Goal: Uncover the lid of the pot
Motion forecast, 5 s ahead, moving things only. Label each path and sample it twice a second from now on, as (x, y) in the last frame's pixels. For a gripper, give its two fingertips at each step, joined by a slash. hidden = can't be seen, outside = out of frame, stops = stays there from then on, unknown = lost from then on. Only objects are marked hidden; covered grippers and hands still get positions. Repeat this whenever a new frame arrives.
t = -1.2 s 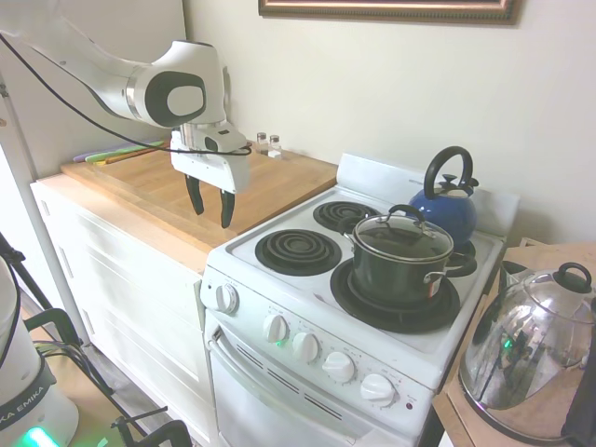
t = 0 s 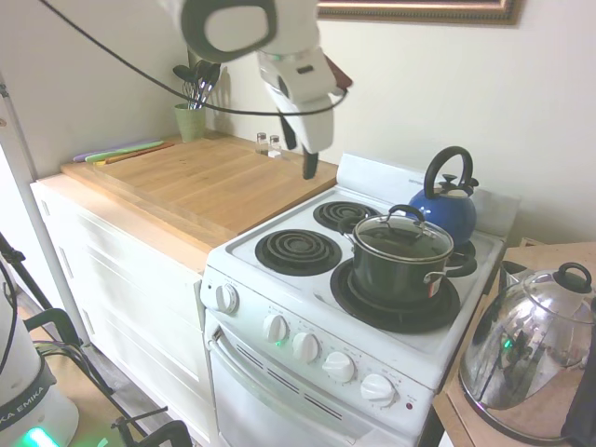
glass pot lid with black handle: (403, 235) (403, 235) (403, 235) (404, 235) (405, 234) (407, 234) (412, 229) (400, 200) (337, 147) (256, 128) (239, 142)
gripper: (306, 173)/(289, 147) (391, 190)/(383, 161) (412, 211)/(408, 187) (408, 219)/(403, 195) (410, 213)/(407, 201) (412, 212)/(411, 208) (414, 211)/(414, 211) (425, 185)/(425, 185) (338, 116)/(338, 116) (257, 109)/(257, 109) (236, 130)/(236, 130)

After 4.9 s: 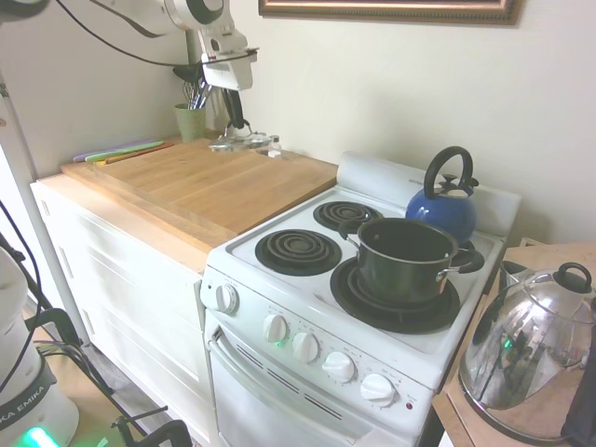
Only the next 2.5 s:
glass pot lid with black handle: (240, 141) (233, 154) (241, 166) (249, 170) stops
gripper: (238, 125)/(238, 125) (233, 138)/(233, 138) (240, 150)/(240, 150) (249, 156)/(249, 156) stops

